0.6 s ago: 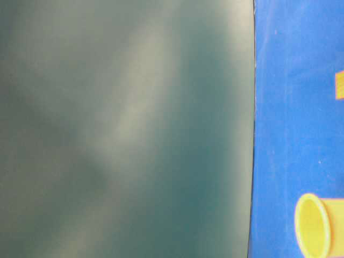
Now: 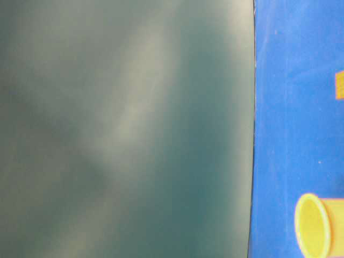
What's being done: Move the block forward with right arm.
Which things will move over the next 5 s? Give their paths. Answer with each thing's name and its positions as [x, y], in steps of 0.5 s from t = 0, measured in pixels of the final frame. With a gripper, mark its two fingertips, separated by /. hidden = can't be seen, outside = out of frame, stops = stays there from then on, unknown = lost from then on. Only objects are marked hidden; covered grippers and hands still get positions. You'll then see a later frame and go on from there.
orange block: [342, 85] [342, 85] [342, 85] [342, 85] [342, 85] [342, 85] [342, 85] [342, 85] [343, 83] [303, 67] [243, 47]
black robot gripper: outside outside [178, 59]/[175, 64] [234, 71]/[231, 79] [297, 77]/[293, 86] [341, 87]/[317, 92] [343, 80]/[332, 87] [343, 77]/[343, 83] [343, 75]/[343, 81] [310, 61]/[298, 67] [251, 42]/[232, 50]

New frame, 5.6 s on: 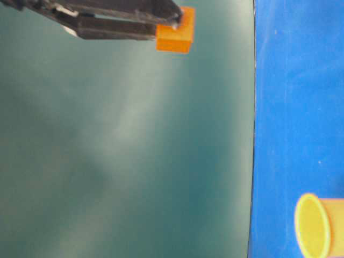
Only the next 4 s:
orange block: [175, 30] [140, 2] hidden hidden hidden hidden hidden hidden hidden
black robot gripper: [180, 20]/[164, 33] [150, 0]/[130, 0] outside outside outside outside outside outside outside

